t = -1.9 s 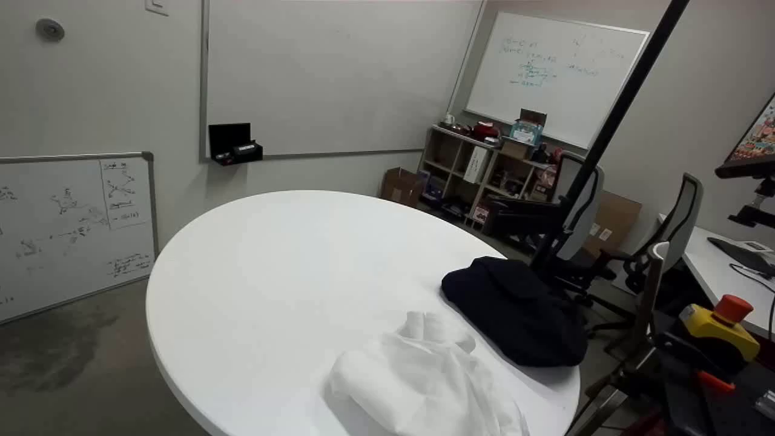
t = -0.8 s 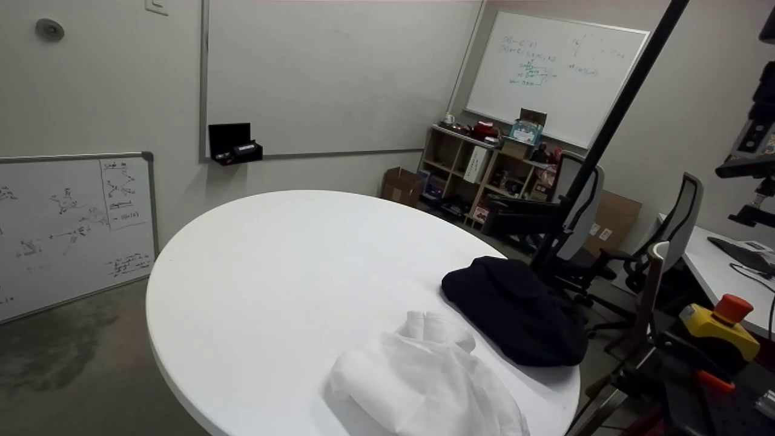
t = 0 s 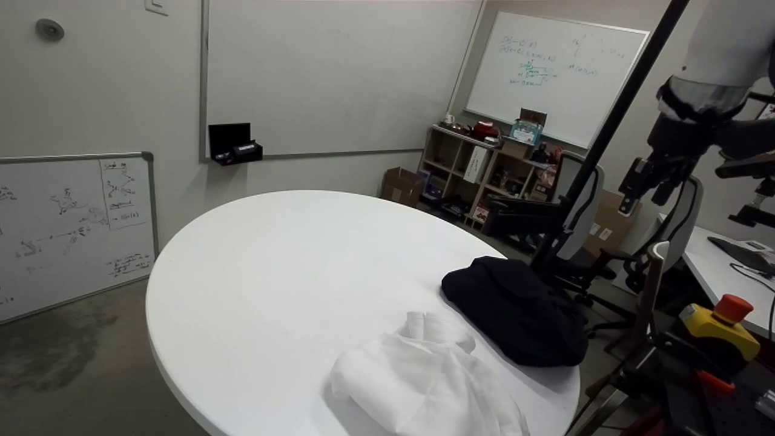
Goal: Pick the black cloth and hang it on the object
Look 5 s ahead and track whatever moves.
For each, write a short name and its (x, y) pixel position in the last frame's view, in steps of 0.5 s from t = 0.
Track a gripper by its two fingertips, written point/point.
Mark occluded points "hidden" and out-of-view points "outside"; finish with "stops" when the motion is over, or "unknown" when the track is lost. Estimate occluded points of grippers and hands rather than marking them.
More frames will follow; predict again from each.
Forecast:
black cloth: (517, 311) (517, 311) (517, 311) (517, 311) (517, 311) (517, 311) (518, 311) (518, 311) (531, 314) (547, 318) (561, 309)
gripper: (654, 202)/(624, 213) (628, 225)/(597, 241) (611, 228)/(581, 245) (601, 232)/(569, 244) (586, 255)/(553, 267) (561, 286)/(530, 297) (545, 309)/(517, 317) (531, 316)/(518, 319) (534, 317)/(531, 318) (562, 313)/(559, 315) (575, 290)/(572, 291)

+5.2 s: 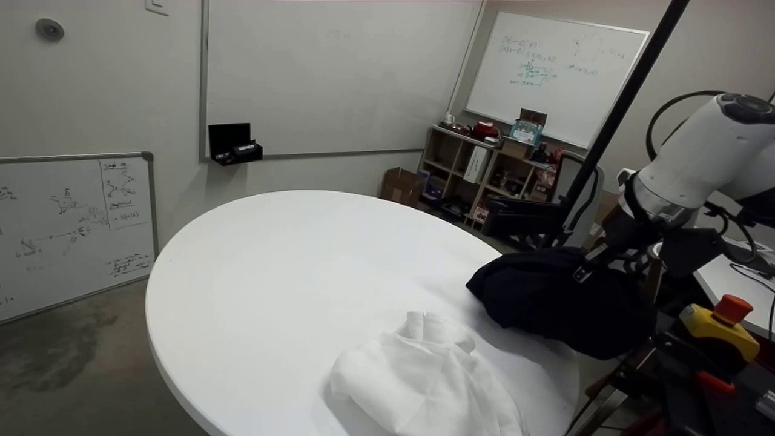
black cloth: (566, 300) (577, 287) (582, 269) (580, 244) (591, 186) (590, 153) (577, 146) (555, 167) (548, 191) (551, 211) (555, 231)
gripper: (579, 279)/(576, 280) (593, 264)/(590, 266) (598, 244)/(595, 246) (596, 214)/(592, 215) (610, 152)/(606, 153) (626, 89)/(622, 90) (604, 99)/(600, 100) (570, 134)/(567, 135) (554, 164)/(551, 165) (559, 203)/(556, 205) (571, 235)/(569, 237)

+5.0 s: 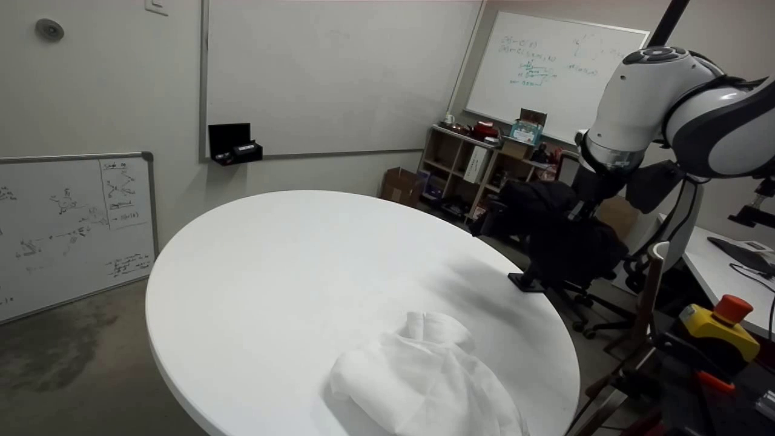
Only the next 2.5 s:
black cloth: (555, 231) (544, 237) (541, 239) stops
gripper: (571, 235)/(569, 237) (586, 248)/(573, 262) (592, 244)/(573, 265) (582, 241)/(561, 258) (576, 250)/(555, 261) (583, 273)/(565, 286)

